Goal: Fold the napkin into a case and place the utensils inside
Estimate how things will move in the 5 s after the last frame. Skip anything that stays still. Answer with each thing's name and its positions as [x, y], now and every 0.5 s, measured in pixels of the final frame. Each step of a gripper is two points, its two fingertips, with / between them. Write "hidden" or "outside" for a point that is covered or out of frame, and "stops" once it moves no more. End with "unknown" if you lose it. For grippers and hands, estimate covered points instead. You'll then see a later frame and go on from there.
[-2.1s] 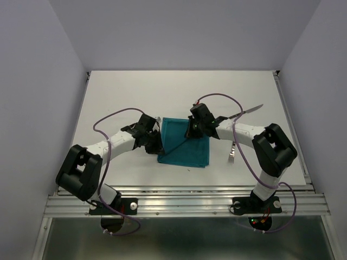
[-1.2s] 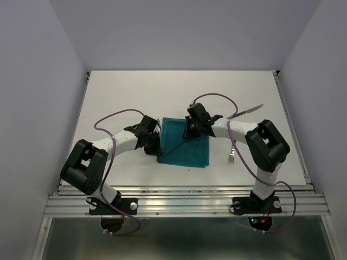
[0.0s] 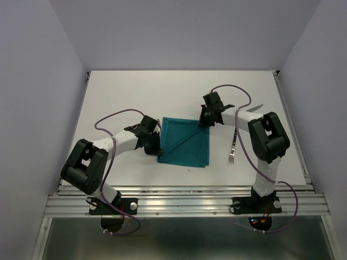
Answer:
robot's left gripper: [162, 154]/[162, 154] [162, 155]/[162, 155] [162, 155]/[162, 155] [162, 155]/[162, 155] [162, 155]/[162, 155] [165, 133]/[166, 133] [166, 118]/[173, 117] [167, 119]/[173, 119] [169, 121]/[171, 121] stops
robot's right gripper: [199, 124]/[199, 124] [201, 121]/[201, 121] [203, 119]/[203, 119] [205, 123]/[205, 123] [205, 120]/[205, 120] [206, 111]/[208, 112] [210, 118]/[213, 118] [210, 118]/[213, 118] [211, 119]/[213, 119] [209, 120]/[211, 121] [203, 124]/[203, 124]

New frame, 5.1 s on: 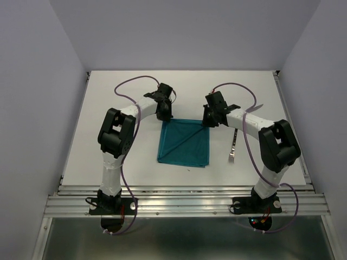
robot's left gripper: [169, 121]/[169, 121] [169, 120]/[169, 120] [169, 120]/[169, 120] [168, 120]/[168, 120] [166, 119]/[170, 119] [161, 111]/[169, 111] [156, 136]/[158, 136] [162, 152]/[162, 152] [160, 154]/[160, 154] [161, 139]/[161, 139] [156, 139]/[162, 139]
robot's right gripper: [202, 125]/[203, 125] [203, 122]/[203, 122] [204, 122]/[204, 122] [205, 122]/[205, 122] [207, 113]/[208, 113] [215, 120]/[217, 121] [220, 142]/[221, 143] stops

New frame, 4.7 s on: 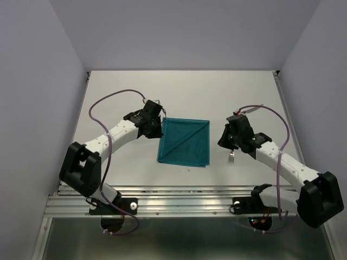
teal cloth napkin: [184, 142] [184, 142] [186, 142] [189, 142] [190, 142] [190, 142] [190, 142] [190, 142] [191, 142] stops
robot's left gripper: [159, 136]/[161, 136] [155, 151]/[159, 150] [161, 155]/[161, 155] [161, 155]/[162, 155] [143, 130]/[145, 129] [135, 131]/[137, 130] [136, 133]/[138, 132] [137, 133]/[139, 132] [139, 135]/[142, 133] [150, 140]/[161, 135] [160, 141]/[171, 135]
robot's right gripper: [218, 143]/[220, 143] [217, 143]/[218, 144] [217, 144]/[218, 145] [215, 145]/[217, 146] [173, 147]/[177, 146] [164, 155]/[170, 152] [164, 156]/[170, 153] [166, 157]/[171, 155] [168, 155]/[168, 155] [176, 156]/[176, 156] [177, 155]/[177, 155]

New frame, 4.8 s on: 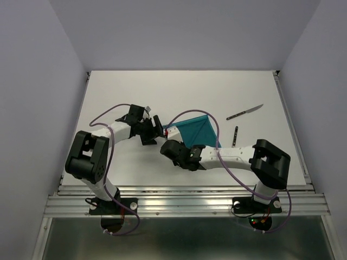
teal cloth napkin: [193, 142] [193, 143] [194, 143] [192, 144] [191, 144] [191, 145] [191, 145] [166, 145] [135, 144] [106, 144] [112, 148]
robot's left gripper: [157, 142]/[168, 136] [165, 137]/[174, 131] [169, 136]/[174, 133] [171, 135]/[171, 135] [170, 135]/[170, 135] [170, 136]/[170, 136] [170, 136]/[170, 136] [159, 131]/[159, 131] [134, 121]/[134, 121] [90, 117]/[90, 117] [112, 119]/[112, 119]
robot's right gripper: [176, 154]/[176, 154] [177, 154]/[177, 154] [177, 153]/[177, 153] [173, 157]/[184, 152] [166, 157]/[175, 152] [171, 158]/[177, 156] [174, 157]/[174, 157] [164, 155]/[164, 155] [135, 147]/[135, 147] [98, 151]/[98, 151] [119, 151]/[119, 151]

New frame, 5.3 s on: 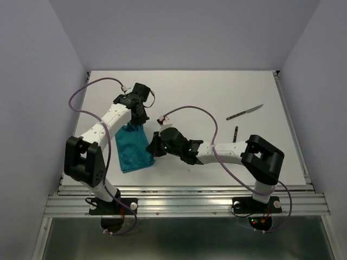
teal cloth napkin: [134, 147] [145, 154] [152, 155] [153, 156] [154, 159] [159, 159] [167, 155] [170, 154] stops
robot's left gripper: [140, 123]/[140, 123] [161, 132]/[161, 132] [169, 136]/[169, 136] [169, 129]/[174, 128] [169, 120]/[175, 119] [167, 115]/[173, 113] [165, 114]/[170, 112] [160, 117]/[166, 116] [164, 121]/[169, 120] stops
robot's right gripper: [146, 151]/[146, 151] [164, 158]/[164, 158] [172, 161]/[172, 161] [174, 167]/[174, 167] [174, 168]/[174, 168] [184, 162]/[184, 162] [192, 159]/[192, 159] [196, 159]/[203, 159] [193, 151]/[195, 151] [192, 168]/[192, 168] [197, 172]/[197, 172]

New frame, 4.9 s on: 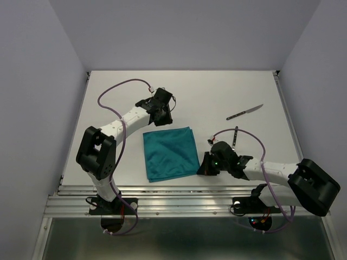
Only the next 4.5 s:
robot's left gripper: [165, 124]/[170, 123] [171, 123]/[175, 122] [181, 126]/[185, 126] [186, 127]/[189, 127] [186, 126]/[189, 126] [188, 126]/[190, 126] [189, 127]/[189, 127] stops
robot's right gripper: [197, 173]/[197, 173] [202, 164]/[202, 164] [200, 159]/[200, 159] [200, 156]/[200, 156] [202, 154]/[202, 154] [199, 154]/[200, 154] [196, 154]/[197, 154] [204, 141]/[205, 141] [194, 134]/[195, 135] [193, 134]/[193, 134]

